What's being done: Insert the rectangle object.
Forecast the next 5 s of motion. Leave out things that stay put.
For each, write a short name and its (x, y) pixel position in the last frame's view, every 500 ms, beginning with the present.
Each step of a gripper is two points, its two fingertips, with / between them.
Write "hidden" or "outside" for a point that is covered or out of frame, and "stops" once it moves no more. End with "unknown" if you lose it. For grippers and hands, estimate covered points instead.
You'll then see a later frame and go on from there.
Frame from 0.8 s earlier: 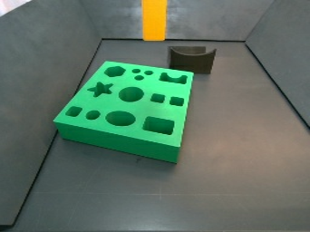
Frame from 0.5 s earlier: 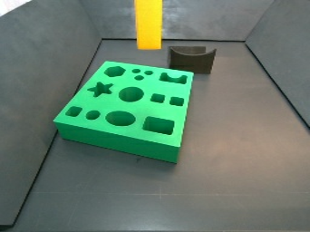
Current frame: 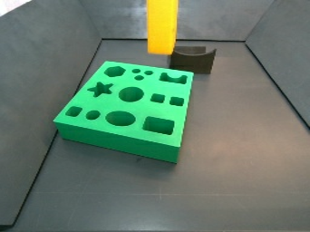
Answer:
orange rectangular block: (162, 12) (156, 24) (155, 36) (154, 48) (157, 59) (161, 70) (164, 80) (166, 84) (164, 87) (161, 90) (162, 96)
white robot gripper: outside outside outside (168, 23)/(159, 12) (168, 38)/(164, 26) (168, 54)/(169, 40) (169, 67)/(174, 53) (174, 73)/(176, 59) (174, 76)/(175, 63) (170, 80)/(172, 66) (169, 87)/(172, 72)

